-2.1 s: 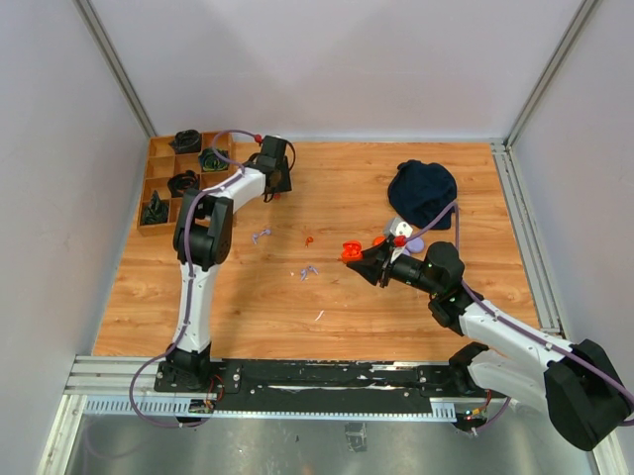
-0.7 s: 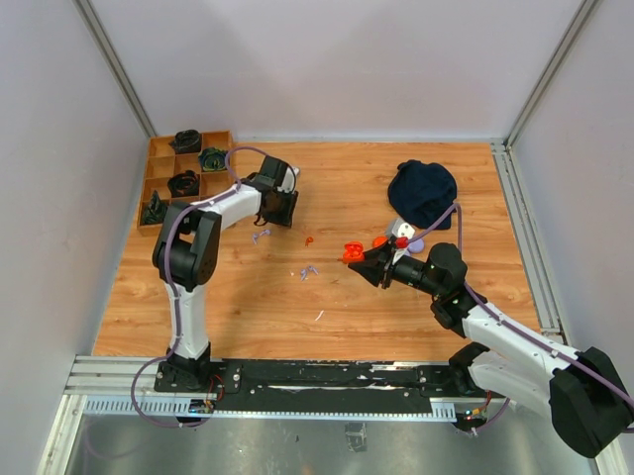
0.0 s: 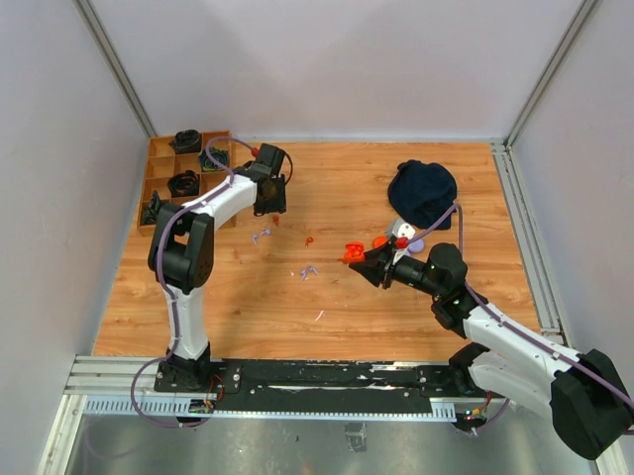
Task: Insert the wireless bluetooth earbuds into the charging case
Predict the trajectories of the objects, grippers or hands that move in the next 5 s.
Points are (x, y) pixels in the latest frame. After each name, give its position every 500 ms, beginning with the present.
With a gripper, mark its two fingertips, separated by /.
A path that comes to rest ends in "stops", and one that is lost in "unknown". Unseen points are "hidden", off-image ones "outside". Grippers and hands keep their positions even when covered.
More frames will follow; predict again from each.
orange charging case: (354, 252) (355, 253) (355, 254) (356, 254) (352, 252) (348, 249) (344, 246) (341, 242) stops
robot's left gripper: (268, 212)/(281, 211) (270, 218)/(281, 218) (273, 217)/(279, 216) (273, 217)/(280, 217) (274, 225)/(279, 225) (280, 222)/(285, 222) (292, 218)/(298, 219) (313, 224)/(318, 226) (330, 226)/(335, 229) (335, 227)/(340, 230) (336, 231)/(341, 234)
robot's right gripper: (350, 263)/(354, 257) (351, 264)/(355, 257) (351, 265)/(355, 258) (352, 265)/(356, 258) (352, 265)/(356, 258) (348, 261)/(352, 255) (339, 256)/(342, 249) (336, 252)/(339, 245) stops

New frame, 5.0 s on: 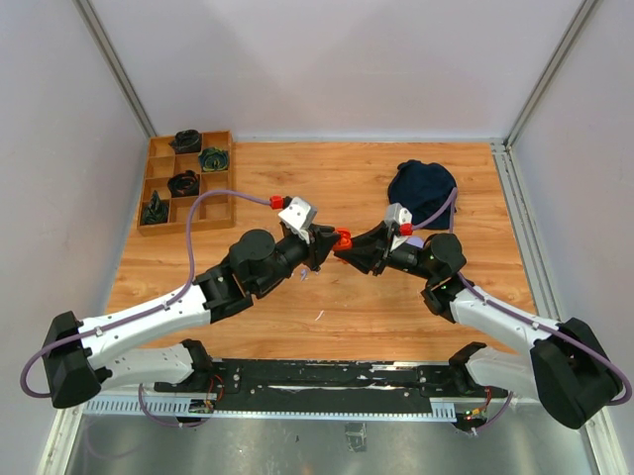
orange charging case: (342, 239) (343, 237) (344, 235) (344, 235) (341, 243) (340, 248) (338, 255) (338, 263) (339, 258) (338, 265) (348, 273)
robot's left gripper: (336, 231)/(341, 234) (337, 234)/(344, 240) (322, 227)/(339, 237) (323, 223)/(346, 232) (327, 227)/(346, 237) (335, 239)/(347, 247) (336, 238)/(345, 248) (334, 238)/(344, 249) (336, 251)/(345, 259) (337, 248)/(342, 259) (307, 231)/(326, 240)
robot's right gripper: (336, 250)/(338, 243) (337, 248)/(339, 241) (338, 246)/(341, 238) (339, 246)/(342, 238) (336, 255)/(338, 247) (334, 259)/(336, 252) (333, 267)/(334, 259) (335, 272)/(336, 265) (334, 269)/(335, 262) (335, 274)/(336, 267) (347, 282)/(349, 278)

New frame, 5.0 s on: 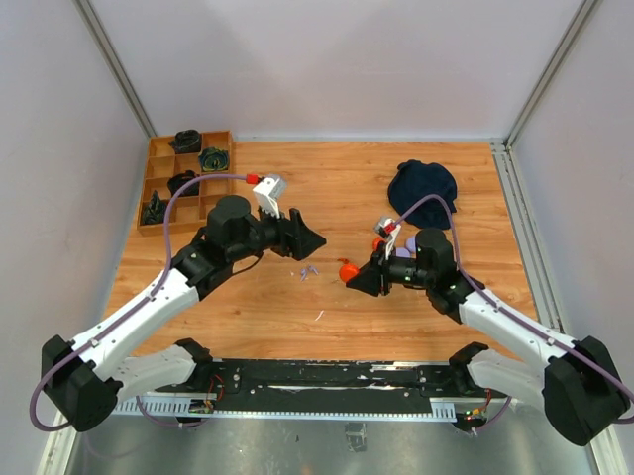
orange charging case: (349, 273) (394, 286) (402, 290) (403, 290) (404, 290) (404, 290) (404, 290) (404, 290) (404, 290) hidden hidden
orange charging case: (381, 244) (381, 244) (381, 244) (381, 244) (381, 244) (381, 244) (381, 244) hidden hidden (333, 257) (332, 255)
robot's left gripper: (306, 230)/(325, 239) (248, 221)/(281, 225) (237, 221)/(271, 223) (227, 220)/(261, 220) (225, 220)/(259, 220) (226, 220)/(259, 219) (227, 222)/(260, 221) (239, 225)/(270, 223) (268, 239)/(293, 237) (303, 248)/(325, 251) (317, 254)/(331, 257)
robot's right gripper: (347, 282)/(350, 278) (388, 293)/(394, 294) (396, 296)/(406, 299) (401, 286)/(425, 288) (378, 257)/(406, 247) (373, 249)/(393, 239) (373, 252)/(387, 243) (361, 254)/(374, 245) (341, 257)/(353, 245) (327, 267)/(340, 252) (324, 267)/(336, 251)

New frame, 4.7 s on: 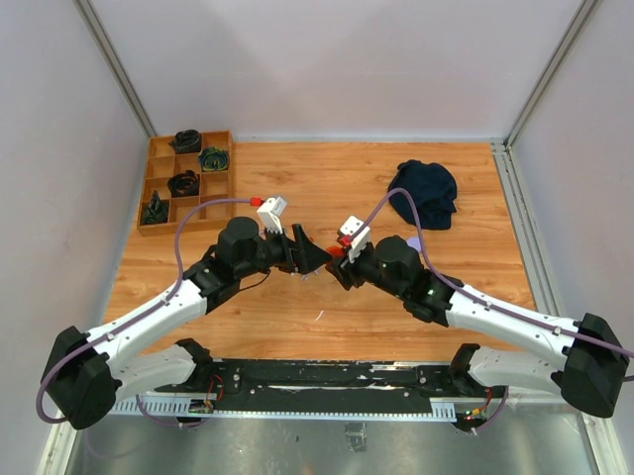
orange charging case: (334, 254) (331, 255) (325, 255) (323, 261) (324, 269) (326, 274) (327, 276) stops
robot's left gripper: (312, 252)/(331, 256) (323, 255)/(332, 257) (321, 254)/(326, 257) (319, 253)/(323, 258) (323, 267)/(325, 273) (325, 273)/(325, 281) (324, 271)/(324, 280) (326, 274)/(325, 282) (327, 275)/(326, 284) (326, 267)/(325, 287) (324, 255)/(326, 283)
robot's right gripper: (327, 265)/(339, 250) (323, 266)/(335, 251) (320, 279)/(334, 254) (326, 298)/(339, 262) (333, 300)/(342, 262) (331, 298)/(334, 268) (329, 295)/(330, 276) (327, 290)/(327, 276) stops

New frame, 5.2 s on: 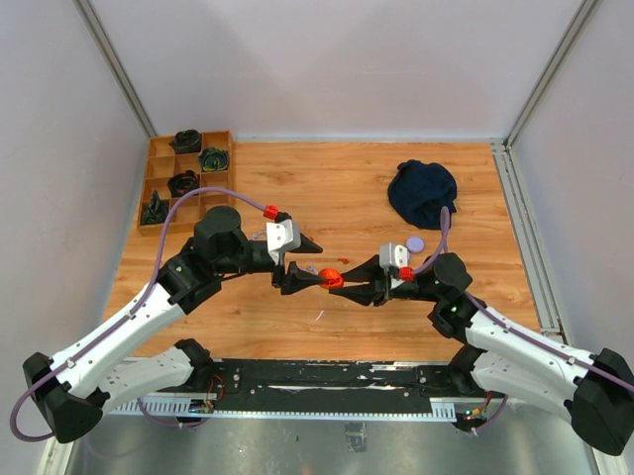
orange charging case: (331, 279) (335, 280) (347, 274) stops
orange earbud: (309, 240) hidden hidden hidden (309, 240) (307, 243) (304, 246) (300, 250) (298, 253) stops
robot's left gripper: (322, 251)/(326, 279) (319, 242)/(327, 272) (307, 230)/(329, 244) (302, 229)/(325, 234) (302, 232)/(316, 235) (306, 236)/(315, 239) (307, 237)/(313, 239) (301, 245)/(305, 246) (297, 247)/(304, 249) stops
robot's right gripper: (330, 289)/(330, 280) (334, 290)/(335, 280) (347, 284)/(349, 276) stops

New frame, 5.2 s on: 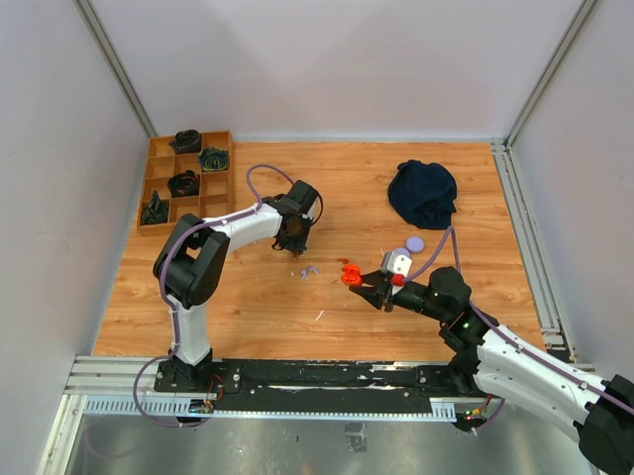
orange charging case: (352, 275) (350, 273) (347, 265) (345, 254) (345, 251) stops
robot's left gripper: (295, 251)/(300, 252) (294, 242)/(299, 243) (306, 232)/(312, 233) (317, 234)/(323, 234) (331, 237)/(337, 237) (337, 241)/(342, 241) (340, 244)/(346, 244) (340, 246)/(349, 247) (340, 247)/(352, 249) (338, 248)/(353, 250) (333, 243)/(350, 246)
robot's right gripper: (350, 286)/(353, 278) (348, 285)/(351, 277) (344, 276)/(348, 268) (343, 264)/(347, 256) (342, 260)/(347, 252) stops

